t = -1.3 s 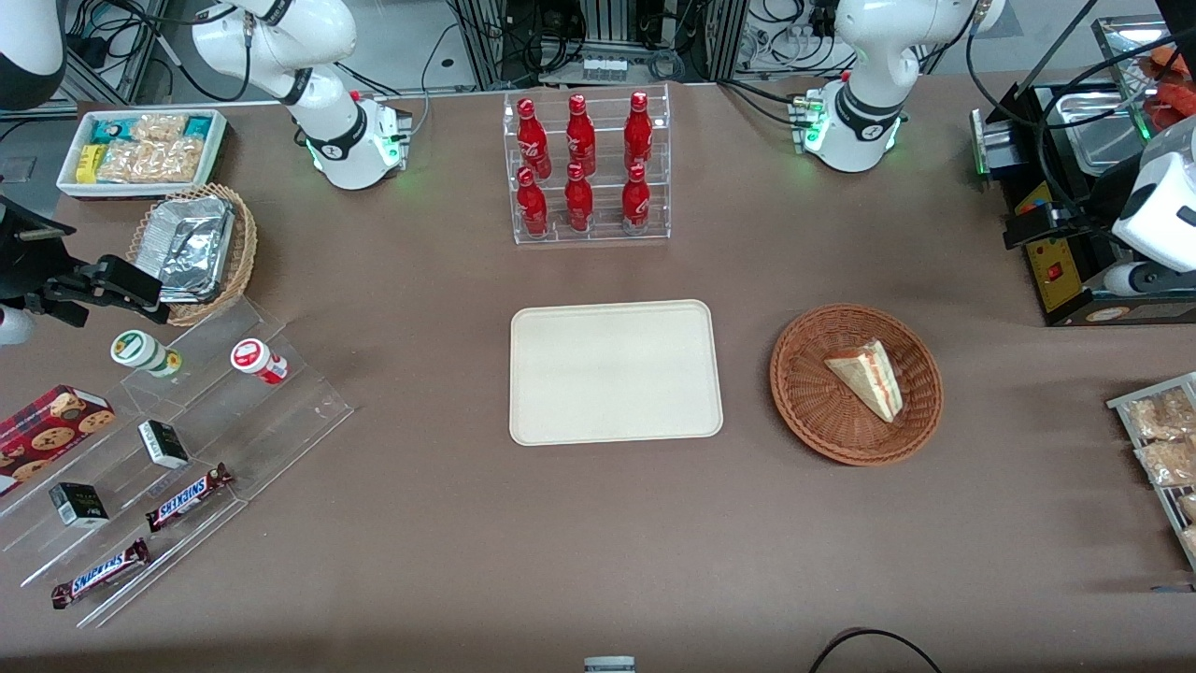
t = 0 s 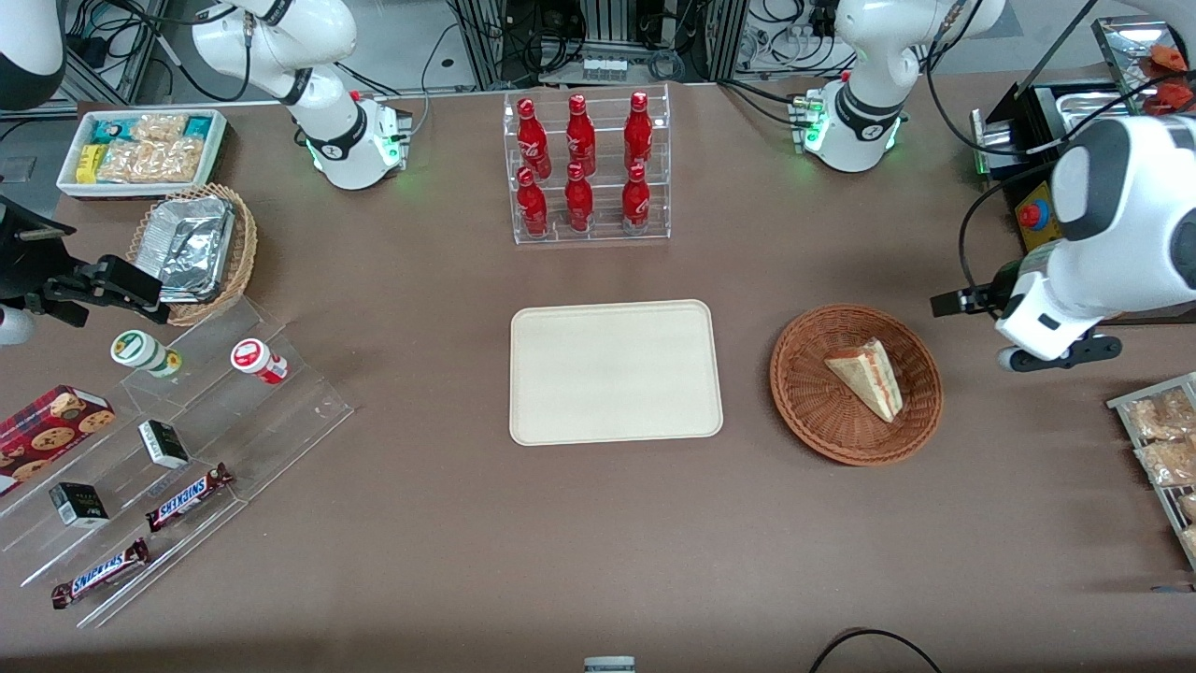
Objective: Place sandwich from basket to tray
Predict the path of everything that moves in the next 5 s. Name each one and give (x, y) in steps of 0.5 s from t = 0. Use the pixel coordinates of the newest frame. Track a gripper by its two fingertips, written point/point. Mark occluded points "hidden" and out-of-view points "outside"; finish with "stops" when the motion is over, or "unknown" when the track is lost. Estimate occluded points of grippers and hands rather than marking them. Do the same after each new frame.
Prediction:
triangular sandwich: (867, 378) (867, 378) (867, 378) (867, 378) (867, 378) (875, 373) (831, 358) (729, 377) (641, 380) (607, 376) (607, 376)
gripper: (939, 308)/(999, 297) (891, 345)/(943, 324) (872, 357)/(912, 326) (857, 373)/(889, 338) (852, 374)/(875, 348) (870, 359)/(878, 351) (830, 337)/(837, 333) (722, 353)/(730, 350) (634, 357)/(641, 355) (599, 351)/(606, 349) (588, 360)/(615, 351)

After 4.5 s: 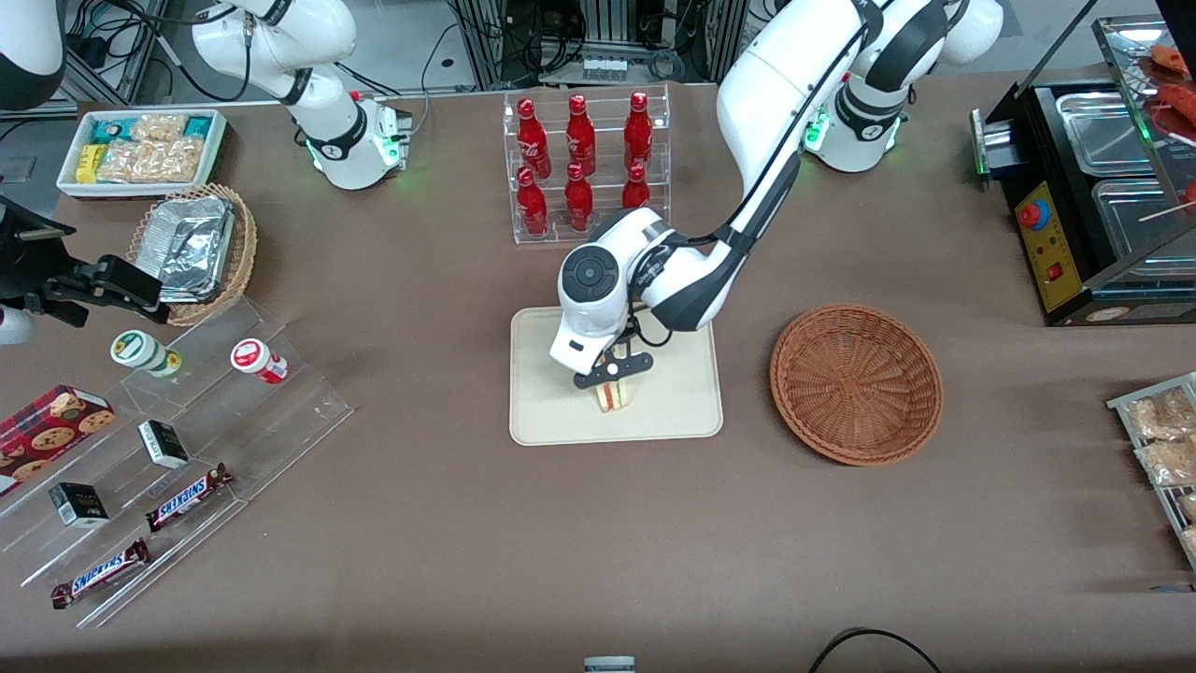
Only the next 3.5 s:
gripper: (599, 351)/(606, 349) (588, 359)/(614, 351) (605, 359)/(659, 344) (705, 352)/(766, 341) (817, 343)/(882, 340) (898, 301)/(966, 303) (960, 249)/(1033, 251) (1011, 219)/(1089, 217)

